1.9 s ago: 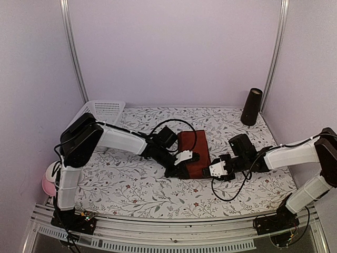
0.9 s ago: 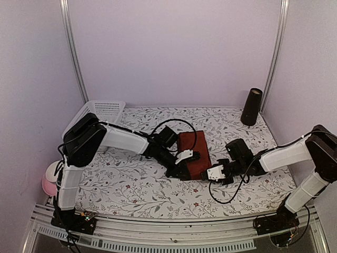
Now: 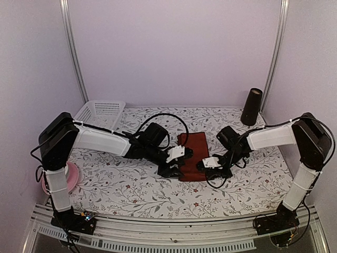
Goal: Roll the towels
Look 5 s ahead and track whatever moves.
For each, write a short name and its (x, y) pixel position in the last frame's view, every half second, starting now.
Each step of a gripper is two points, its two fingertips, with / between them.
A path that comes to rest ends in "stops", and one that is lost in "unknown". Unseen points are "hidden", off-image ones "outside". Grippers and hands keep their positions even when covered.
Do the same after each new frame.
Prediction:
robot's left gripper: (184, 166)/(184, 177) (189, 173)/(187, 183) (189, 177)/(187, 185) (188, 171)/(187, 180) (188, 176)/(188, 177) (189, 174)/(189, 175) (186, 177)/(186, 178) (185, 177)/(185, 177) (185, 175)/(186, 176) (184, 171)/(186, 176) (178, 163)/(180, 173)
robot's right gripper: (208, 179)/(208, 178) (210, 177)/(209, 176) (209, 174)/(208, 173) (209, 174)/(208, 173) (209, 174)/(208, 169) (217, 173)/(214, 161) (213, 179)/(208, 165) (211, 182)/(206, 169) (209, 180)/(206, 170) (208, 175)/(207, 171) (207, 175)/(206, 172)

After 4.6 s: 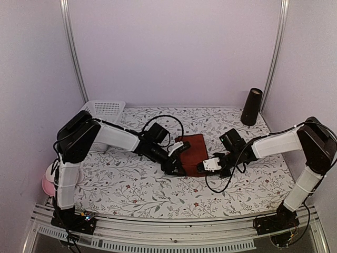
robot's left gripper: (183, 168)/(185, 174) (179, 164)/(180, 177) (185, 167)/(184, 183) (189, 174)/(187, 188) (190, 178)/(189, 184) (190, 179)/(190, 180) (189, 177)/(190, 178) (189, 174)/(189, 175) (188, 173)/(188, 173) (187, 172)/(188, 172) (185, 168)/(186, 172)
robot's right gripper: (207, 175)/(207, 171) (207, 175)/(206, 172) (206, 176)/(205, 173) (209, 178)/(208, 176) (211, 179)/(209, 176) (212, 179)/(210, 173) (217, 175)/(214, 160) (215, 181)/(210, 165) (212, 182)/(208, 167) (210, 180)/(207, 170) (208, 172)/(207, 169)

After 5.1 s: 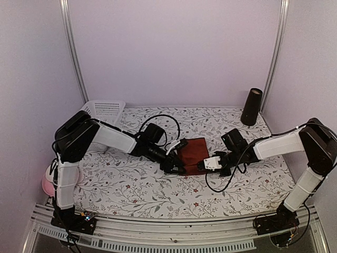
robot's left gripper: (183, 166)/(185, 172) (183, 168)/(183, 181) (188, 170)/(188, 184) (187, 172)/(187, 185) (188, 171)/(188, 176) (191, 173)/(192, 175) (192, 174)/(192, 175) (192, 174)/(192, 175) (192, 173)/(192, 175) (192, 172)/(192, 174) (186, 169)/(188, 178)
robot's right gripper: (207, 172)/(207, 170) (207, 175)/(206, 173) (209, 175)/(208, 174) (209, 176)/(208, 174) (209, 177)/(208, 173) (217, 174)/(213, 159) (216, 179)/(212, 162) (215, 179)/(211, 163) (215, 180)/(211, 167) (211, 176)/(209, 167) (208, 172)/(208, 168)

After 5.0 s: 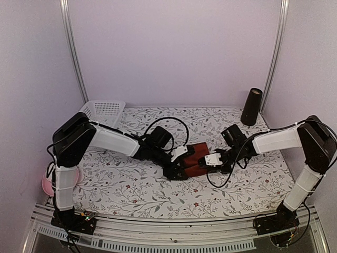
robot's left gripper: (185, 169)/(187, 178) (187, 170)/(188, 184) (191, 171)/(191, 186) (191, 174)/(191, 185) (190, 178)/(190, 179) (188, 173)/(188, 174) (188, 172)/(188, 172) (187, 170)/(187, 171) (186, 169)/(186, 169) stops
robot's right gripper: (208, 172)/(207, 169) (206, 173)/(205, 170) (206, 176)/(205, 173) (207, 177)/(206, 174) (208, 179)/(206, 173) (216, 177)/(212, 163) (215, 180)/(210, 162) (211, 179)/(207, 162) (210, 178)/(206, 161) (209, 180)/(205, 163) (205, 176)/(203, 161)

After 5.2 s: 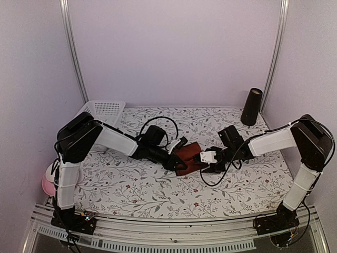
dark red towel: (189, 159) (189, 160) (189, 161) (189, 164) (189, 165) (188, 166) (186, 166) (186, 165) stops
robot's left gripper: (184, 166)/(186, 168) (174, 158)/(181, 165) (182, 163)/(186, 181) (187, 168)/(189, 183) (187, 174)/(188, 178) (185, 174)/(186, 177) (181, 172)/(183, 174) (182, 171)/(184, 173) (183, 169)/(185, 172) (176, 165)/(183, 172) (174, 160)/(182, 177)
robot's right gripper: (203, 172)/(201, 160) (201, 166)/(201, 163) (202, 169)/(202, 167) (202, 174)/(202, 171) (203, 177)/(202, 171) (212, 178)/(209, 165) (209, 184)/(204, 166) (205, 182)/(201, 165) (201, 177)/(199, 163) (198, 169)/(197, 163) (197, 169)/(196, 164)

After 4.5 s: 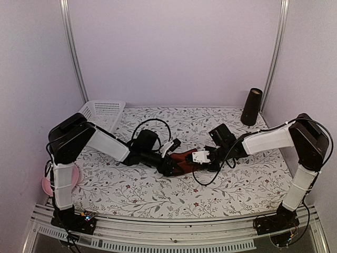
robot's left gripper: (176, 165)/(183, 172) (174, 160)/(182, 177) (177, 165)/(181, 183) (181, 168)/(183, 177) (181, 171)/(182, 173) (182, 168)/(182, 171) (185, 167)/(185, 168) (183, 165)/(183, 166) (178, 163)/(180, 166) (175, 154)/(180, 165) (181, 161)/(184, 176)
robot's right gripper: (198, 169)/(197, 163) (197, 169)/(196, 164) (197, 170)/(196, 165) (198, 170)/(197, 165) (202, 173)/(200, 166) (212, 182)/(208, 168) (206, 177)/(202, 161) (202, 173)/(199, 159) (197, 164)/(196, 161) (196, 167)/(195, 163) (201, 177)/(200, 174)

